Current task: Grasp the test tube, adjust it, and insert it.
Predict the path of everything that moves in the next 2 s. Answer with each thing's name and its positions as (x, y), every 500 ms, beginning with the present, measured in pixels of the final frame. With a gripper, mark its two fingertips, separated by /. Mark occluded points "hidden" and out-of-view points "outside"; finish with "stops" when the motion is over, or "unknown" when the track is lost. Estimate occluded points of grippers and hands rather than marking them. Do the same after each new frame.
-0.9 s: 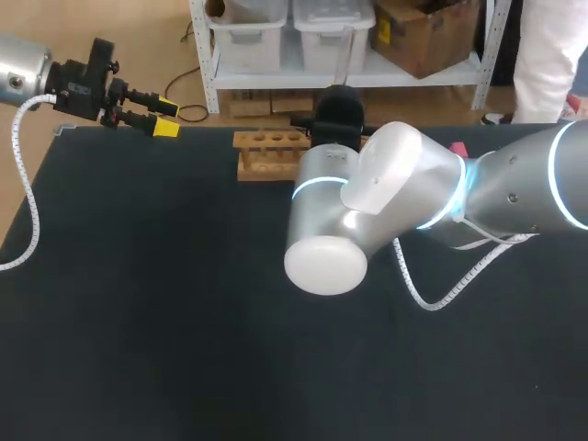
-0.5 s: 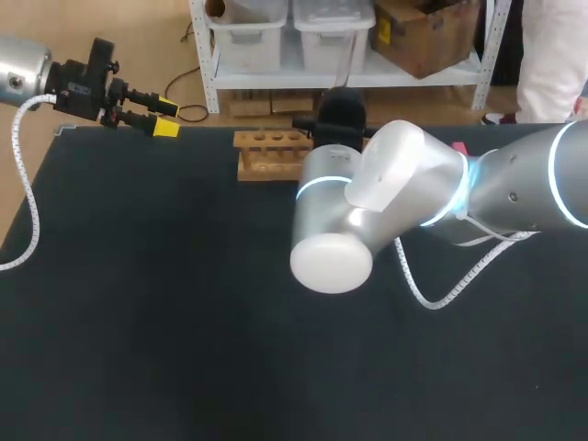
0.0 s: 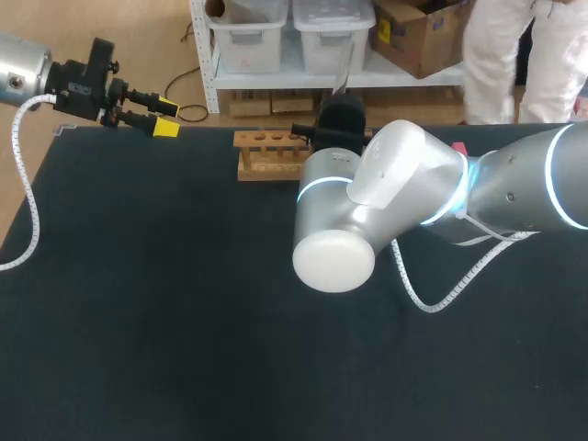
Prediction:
clear glass test tube: (342, 90) (338, 95) (333, 99) (328, 104) (324, 107)
robot's right gripper: (332, 103)/(343, 105) (328, 113)/(339, 114) (325, 118)/(337, 120) (319, 117)/(339, 121) (304, 112)/(352, 121)

